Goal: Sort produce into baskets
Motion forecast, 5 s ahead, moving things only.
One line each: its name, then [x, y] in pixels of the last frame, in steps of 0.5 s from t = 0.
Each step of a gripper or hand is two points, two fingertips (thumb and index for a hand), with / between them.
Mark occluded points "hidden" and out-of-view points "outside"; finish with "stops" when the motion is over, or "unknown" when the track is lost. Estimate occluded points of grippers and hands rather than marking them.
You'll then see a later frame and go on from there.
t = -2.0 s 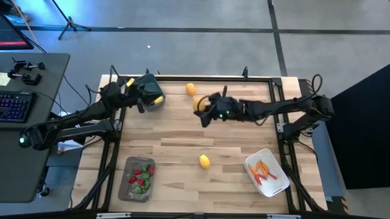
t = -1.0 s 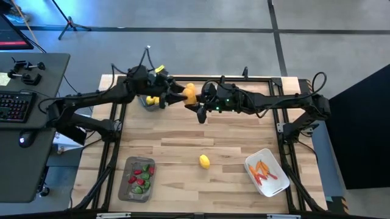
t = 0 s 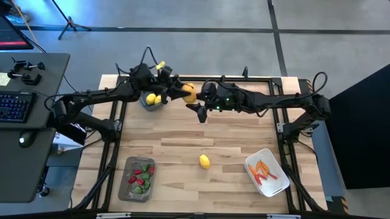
large yellow-orange mango: [189, 94] [172, 83] [152, 84] [145, 89] [142, 91] [142, 91] [144, 90] stops
robot's left gripper: [192, 89]/[191, 92] [178, 74]/[178, 77] [150, 81]/[155, 82] [143, 87]/[149, 89] [140, 88]/[147, 91] [140, 88]/[148, 91] [141, 86]/[149, 90] [150, 85]/[157, 88] [146, 85]/[151, 90] [142, 88]/[146, 93] [140, 89]/[144, 94]
robot's right gripper: [187, 104]/[191, 96] [189, 105]/[194, 96] [190, 102]/[195, 95] [191, 102]/[195, 95] [191, 102]/[195, 95] [191, 102]/[195, 95] [192, 100]/[196, 93] [194, 102]/[201, 97] [189, 99]/[199, 95] [185, 93]/[196, 89] [189, 92]/[198, 90]

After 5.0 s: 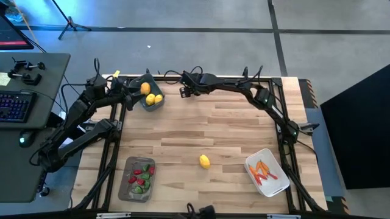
robot's left gripper: [140, 89]/[144, 94] [139, 90]/[144, 95] [139, 90]/[144, 94] [139, 90]/[144, 94] [139, 90]/[144, 94] [140, 90]/[144, 95] [148, 92]/[152, 94] [165, 86]/[166, 87] [178, 84]/[178, 84] [185, 89]/[189, 91] [185, 88]/[192, 92]
robot's right gripper: [189, 92]/[198, 90] [193, 94]/[198, 92] [189, 84]/[200, 84] [186, 82]/[197, 84] [187, 85]/[197, 88] [192, 88]/[200, 90] [197, 81]/[197, 81] [197, 79]/[197, 79] [212, 82]/[212, 82] [226, 92]/[226, 92] [226, 96]/[226, 96]

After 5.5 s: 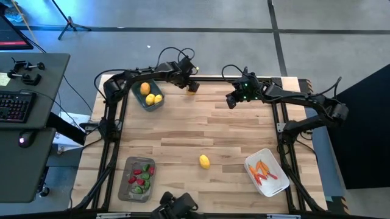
small orange mango: [191, 89] [190, 88] [188, 85] [179, 80] [153, 91] stops
robot's left gripper: [186, 86]/[194, 89] [186, 87]/[194, 90] [187, 87]/[193, 90] [174, 79]/[180, 82] [150, 92]/[157, 92] [145, 88]/[154, 87] [146, 87]/[155, 86] [157, 91]/[161, 93] [158, 98]/[158, 98] [153, 102]/[153, 102] [154, 106]/[154, 106]
robot's right gripper: [226, 96]/[226, 96] [226, 96]/[226, 96] [226, 96]/[226, 96] [226, 96]/[226, 96] [225, 95]/[225, 95] [223, 97]/[223, 97] [223, 97]/[223, 97] [218, 106]/[218, 106] [214, 129]/[214, 129] [206, 150]/[208, 147] [201, 160]/[210, 153]

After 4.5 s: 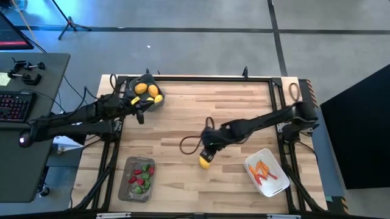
yellow lemon: [204, 161] [205, 162] [208, 165] [212, 168] [213, 171] [214, 175] [216, 176] [180, 151] hidden [153, 91] [152, 92]
robot's left gripper: [153, 102]/[153, 102] [154, 106]/[154, 106] [150, 106]/[150, 106] [143, 107]/[143, 107] [143, 107]/[143, 107] [143, 107]/[143, 107] [143, 107]/[143, 107] [142, 106]/[142, 106] [135, 103]/[135, 103] stops
robot's right gripper: [206, 150]/[208, 147] [201, 160]/[210, 153] [203, 162]/[209, 158] [203, 164]/[211, 158] [210, 173]/[217, 162] [208, 174]/[217, 166] [210, 173]/[213, 170] [177, 149]/[180, 146] [153, 99]/[156, 97] [149, 84]/[152, 83] [150, 86]/[153, 85]

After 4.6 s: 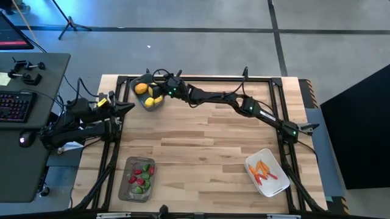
yellow lemon: [153, 91] [152, 93] [151, 94] [150, 96] stops
robot's left gripper: [135, 105]/[135, 105] [135, 105]/[135, 105] [135, 104]/[135, 104] [135, 105]/[135, 105] [137, 105]/[137, 105] [143, 104]/[143, 104] [144, 107]/[144, 107] [146, 109]/[146, 109] [151, 109]/[151, 109] [150, 105]/[150, 105] [149, 106]/[149, 106]
robot's right gripper: [151, 85]/[153, 84] [149, 87]/[153, 86] [146, 91]/[153, 88] [152, 94]/[153, 93] [154, 94]/[154, 94] [156, 97]/[156, 97] [157, 111]/[157, 111] [187, 112]/[187, 112] [220, 109]/[220, 109] [241, 112]/[241, 112] [246, 111]/[246, 111]

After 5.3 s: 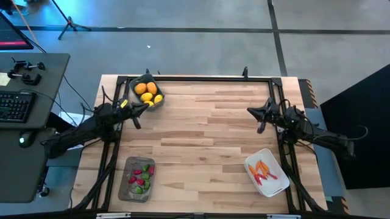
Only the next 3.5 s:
human hand: outside outside outside outside [8, 148]/[20, 134] [13, 143]/[21, 130] stops

